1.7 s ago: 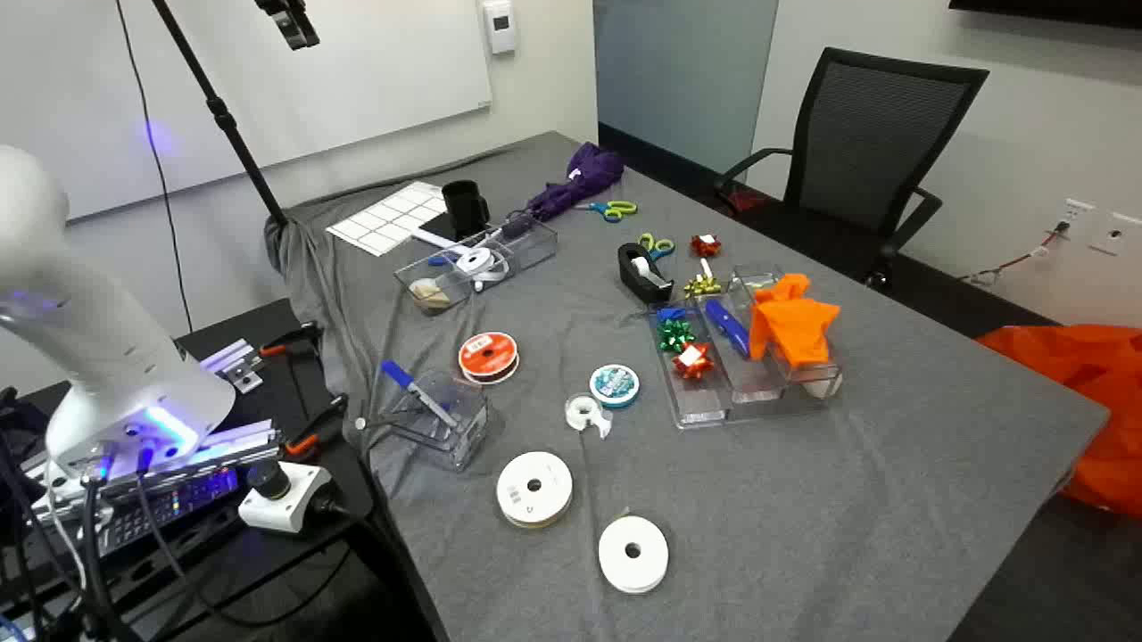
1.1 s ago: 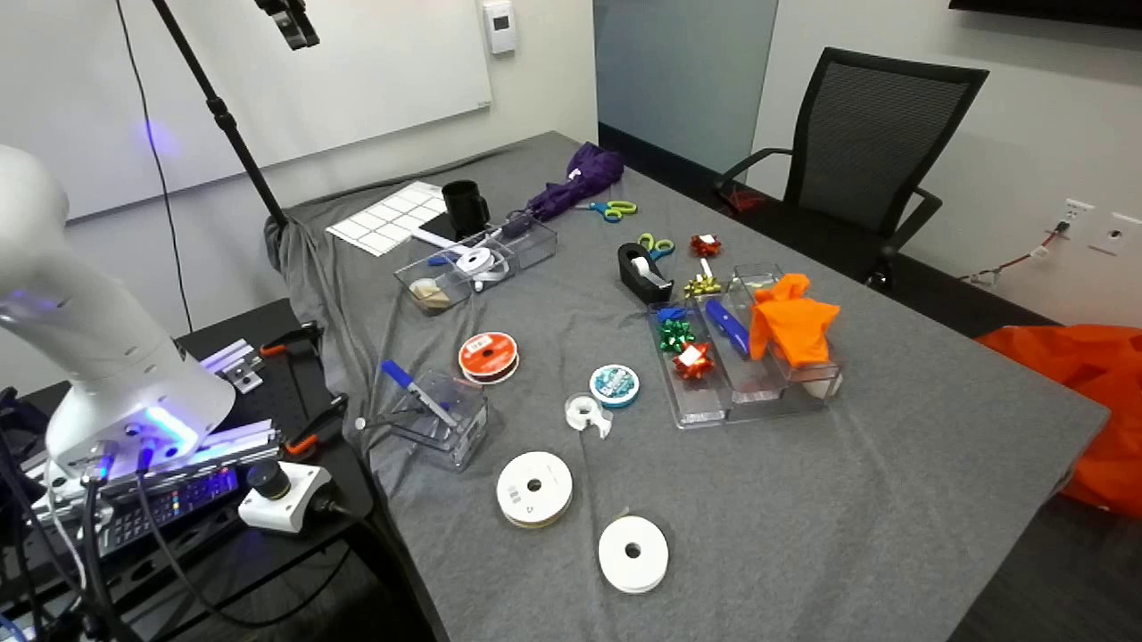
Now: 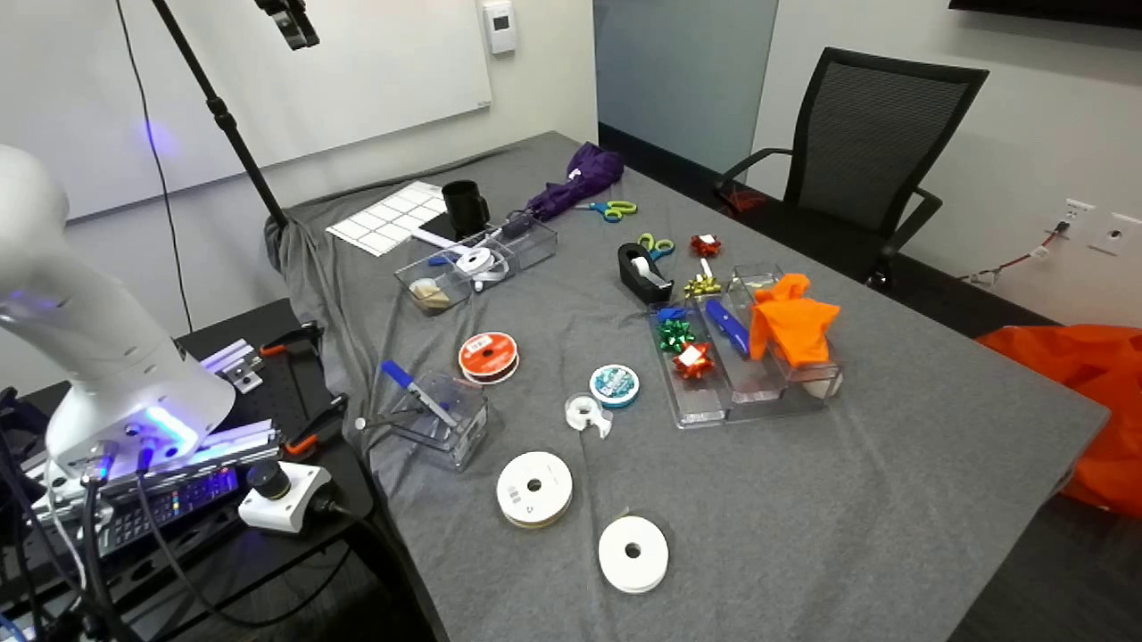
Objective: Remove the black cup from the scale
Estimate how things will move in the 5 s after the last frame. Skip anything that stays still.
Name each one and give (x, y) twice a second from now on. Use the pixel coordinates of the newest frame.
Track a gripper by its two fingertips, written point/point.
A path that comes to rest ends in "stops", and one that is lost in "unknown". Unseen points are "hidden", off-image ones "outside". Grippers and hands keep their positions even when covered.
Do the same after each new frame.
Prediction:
gripper: (299, 46)/(311, 44) (299, 46)/(311, 44) (299, 46)/(311, 44) (299, 46)/(311, 44) (303, 48)/(316, 44) (360, 88)/(366, 75) (390, 123)/(391, 99) (401, 129)/(404, 99) (422, 157)/(430, 130) (430, 177)/(442, 153) (430, 182)/(443, 160)

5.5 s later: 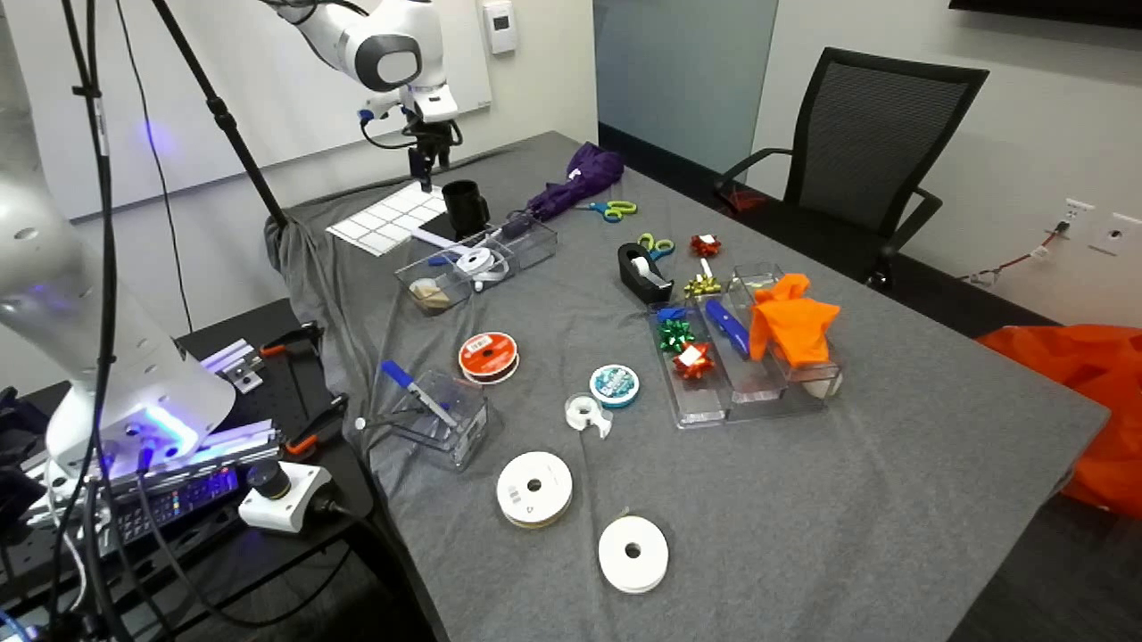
black cup: (466, 209) (466, 209) (466, 209) (466, 209) (466, 209) (466, 209) (464, 201) (455, 187) (445, 174) (466, 146) (513, 131)
gripper: (428, 190)/(443, 170) (427, 201)/(448, 182) (431, 209)/(455, 191) (439, 218)/(459, 203) (448, 217)/(456, 212) (452, 213)/(453, 212) (453, 207)/(455, 205) (441, 197)/(442, 196) (426, 185)/(428, 183) (449, 156)/(451, 154) (496, 135)/(499, 133)

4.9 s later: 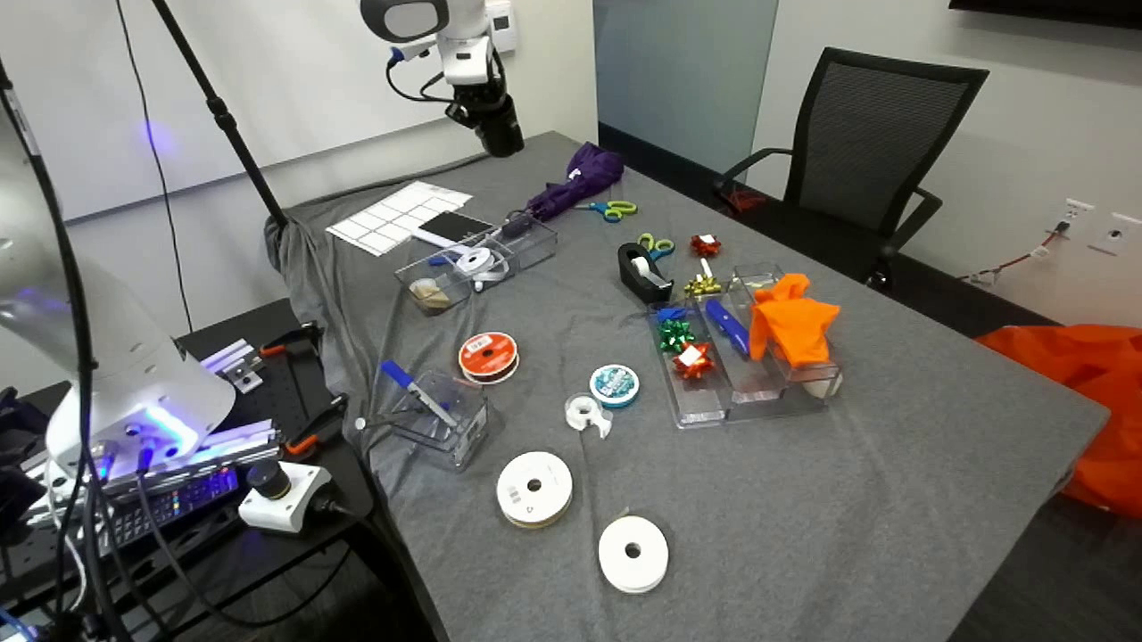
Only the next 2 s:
black cup: (498, 128) (551, 140) (569, 178) (577, 195) (586, 213)
gripper: (481, 137)/(483, 135) (532, 145)/(535, 144) (551, 182)/(554, 182) (568, 198)/(571, 198) (571, 217)/(575, 216)

